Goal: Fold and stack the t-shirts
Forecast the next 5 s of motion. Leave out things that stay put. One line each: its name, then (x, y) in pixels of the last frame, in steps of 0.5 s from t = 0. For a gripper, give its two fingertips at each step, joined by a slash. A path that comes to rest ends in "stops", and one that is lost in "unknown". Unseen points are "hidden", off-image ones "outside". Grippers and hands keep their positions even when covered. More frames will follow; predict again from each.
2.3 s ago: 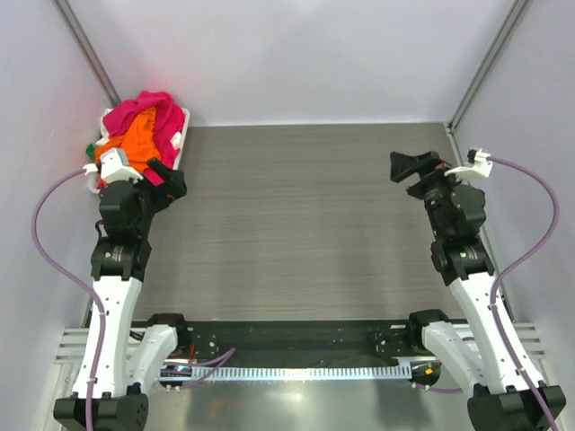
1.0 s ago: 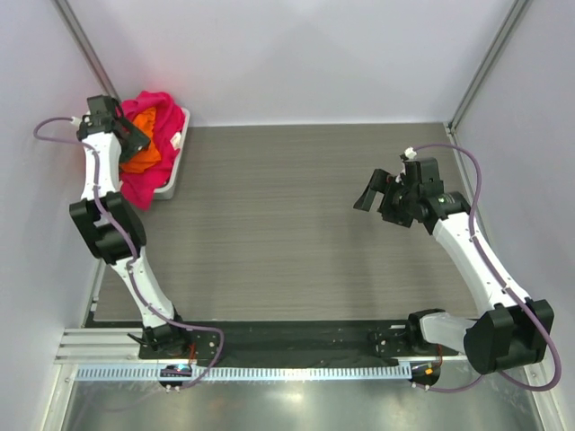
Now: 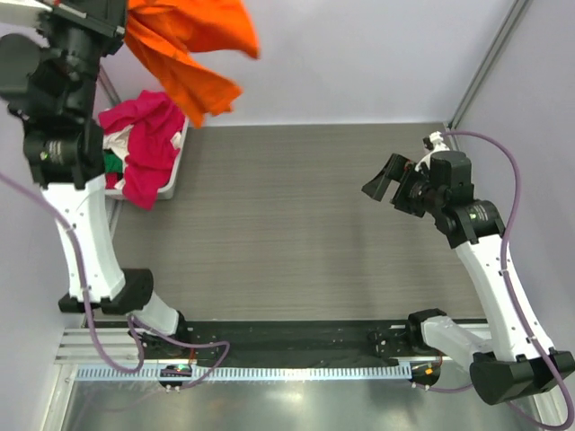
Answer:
orange t-shirt: (189, 47) (285, 174) (305, 200) (305, 200) (305, 200) (305, 200) (306, 201) (321, 216) (328, 224) (328, 225) (299, 196)
robot's left gripper: outside (237, 183)/(258, 162) (215, 214)/(240, 197) (210, 228)/(236, 212) (210, 230)/(236, 214) (210, 231)/(236, 215) (211, 232)/(236, 217) (217, 197)/(240, 181) (266, 195)/(287, 184) (284, 181)/(284, 181) (212, 110)/(212, 109)
robot's right gripper: (364, 188)/(392, 199) (384, 193)/(415, 209) (309, 257)/(337, 260) (302, 257)/(322, 258) (302, 256)/(316, 256) (306, 255)/(319, 255) (311, 255)/(311, 255) (364, 235)/(364, 235) (384, 267)/(384, 267) (384, 260)/(384, 260) (417, 197)/(417, 197)

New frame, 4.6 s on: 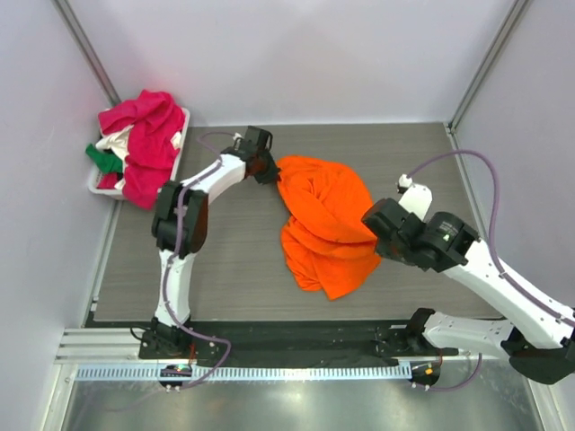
orange t-shirt: (328, 225) (289, 185) (289, 215) (316, 268) (319, 273) (319, 273) (319, 273) (319, 273) (313, 268) stops
robot's left gripper: (279, 177)/(279, 177) (185, 112)/(185, 112) (172, 124)/(173, 124) (220, 171)/(244, 153) (216, 210)/(240, 197) (226, 239)/(241, 232) (229, 249)/(242, 243) (238, 246)/(238, 245) (238, 159)/(249, 150) (220, 208)/(246, 193) (230, 229)/(253, 215)
robot's right gripper: (383, 244)/(383, 244) (430, 196)/(430, 196) (487, 184)/(487, 184) (381, 149)/(412, 155) (365, 207)/(397, 215) (352, 226)/(382, 234) (355, 229)/(385, 237) (360, 229)/(389, 238) (361, 225)/(390, 233) (348, 216)/(377, 224) (339, 209)/(365, 219)

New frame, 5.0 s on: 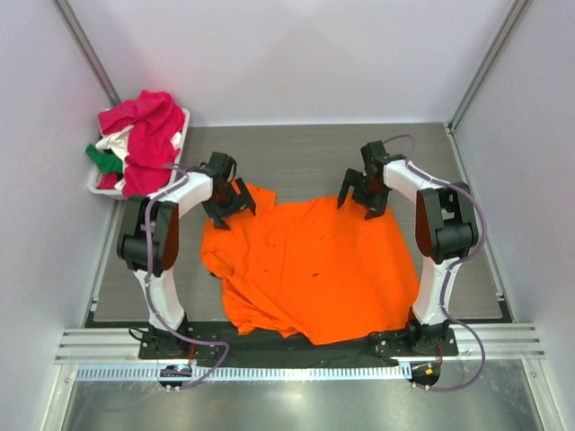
orange t-shirt: (310, 266) (310, 217) (309, 210) (309, 205) (309, 205) (309, 205) (309, 205) (308, 205) (308, 207) (307, 204) (308, 194)
robot's left gripper: (231, 227)/(254, 214) (246, 170)/(267, 156) (231, 162)/(252, 145) (224, 248)/(251, 235) (231, 294)/(252, 281) (246, 288)/(246, 288) (246, 283)/(246, 283) (244, 280)/(244, 280) (228, 273)/(228, 273) (233, 226)/(233, 226) (232, 180)/(232, 180)
robot's right gripper: (341, 207)/(366, 217) (358, 165)/(379, 180) (355, 152)/(376, 167) (386, 200)/(412, 217) (388, 245)/(413, 265) (406, 242)/(424, 264) (408, 255)/(415, 264) (411, 256)/(412, 257) (416, 253)/(416, 253) (417, 232)/(417, 232) (412, 208)/(412, 208)

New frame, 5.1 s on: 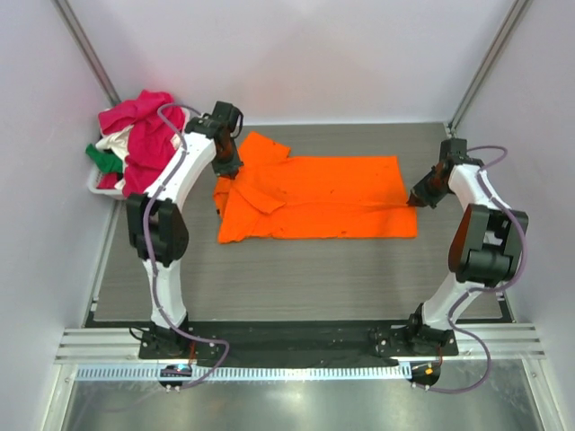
orange t-shirt: (308, 193) (308, 192) (308, 192) (308, 192) (308, 189) (311, 212) stops
robot's left gripper: (233, 177)/(233, 177) (208, 192)/(235, 183) (211, 250)/(234, 235) (217, 243)/(231, 231) (219, 199)/(219, 199) (197, 255)/(218, 240) (203, 207)/(228, 191) (244, 148)/(263, 139) (258, 141)/(269, 133) (269, 144)/(270, 143) (267, 147)/(267, 147)
robot's right gripper: (409, 204)/(409, 204) (401, 185)/(422, 205) (397, 227)/(412, 241) (403, 227)/(408, 232) (410, 221)/(410, 221) (409, 244)/(424, 262) (404, 210)/(426, 233) (382, 202)/(407, 220) (375, 202)/(400, 218) (376, 203)/(401, 220) (398, 172)/(416, 186)

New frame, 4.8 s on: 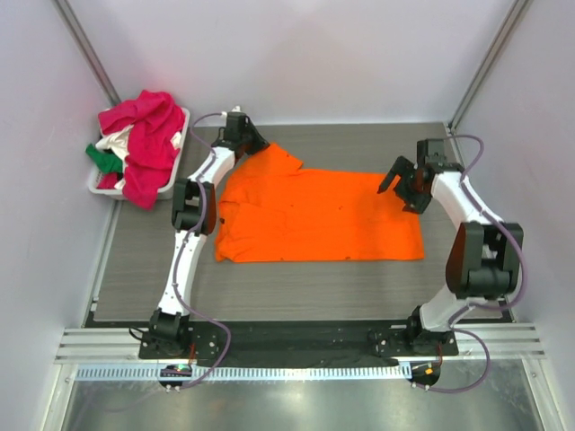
orange t-shirt: (311, 212) (311, 212) (311, 212) (312, 211) (315, 214) (320, 219) (321, 220) (321, 220) (321, 220) (323, 223) (320, 229)
robot's left gripper: (269, 145)/(269, 145) (266, 149)/(266, 149) (266, 149)/(266, 149) (264, 134)/(264, 134) (254, 153)/(254, 153) (244, 178)/(244, 178) (246, 181)/(246, 181) (246, 181)/(246, 181) (245, 181)/(245, 181) (233, 189)/(233, 189) (229, 216)/(229, 216)
robot's right gripper: (381, 192)/(404, 208) (403, 173)/(417, 183) (409, 178)/(409, 178) (407, 177)/(407, 177) (412, 177)/(412, 177) (402, 182)/(421, 195) (399, 170)/(414, 179) (404, 175)/(407, 176) (404, 175)/(404, 175) (412, 176)/(412, 176) (418, 199)/(418, 199)

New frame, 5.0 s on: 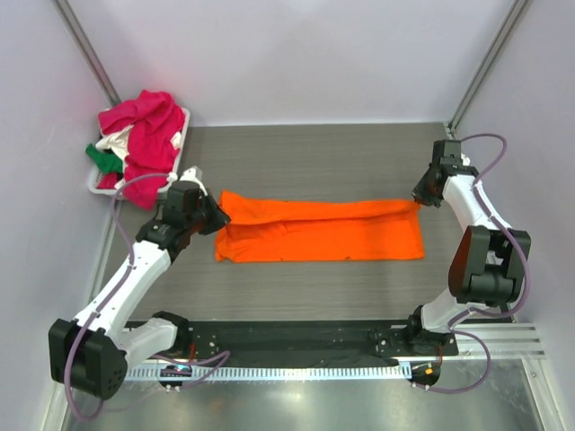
orange t-shirt: (320, 230) (318, 231) (318, 232) (320, 225) (303, 229) (299, 230) (299, 230) (299, 230) (299, 230) (299, 229) (299, 210)
robot's left gripper: (228, 218)/(228, 218) (220, 256)/(235, 248) (228, 241)/(243, 231) (250, 209)/(263, 200) (278, 164)/(300, 151) (238, 159)/(266, 148) (234, 285)/(259, 278) (247, 313)/(267, 305) (265, 306)/(272, 303) (270, 305)/(270, 305) (270, 267)/(270, 267)
robot's right gripper: (418, 201)/(418, 201) (410, 207)/(433, 225) (363, 198)/(386, 210) (361, 225)/(384, 238) (276, 262)/(302, 272) (297, 244)/(323, 251) (326, 308)/(342, 311) (319, 313)/(331, 317) (320, 314)/(325, 315) (326, 314)/(326, 314) (324, 273)/(324, 273)

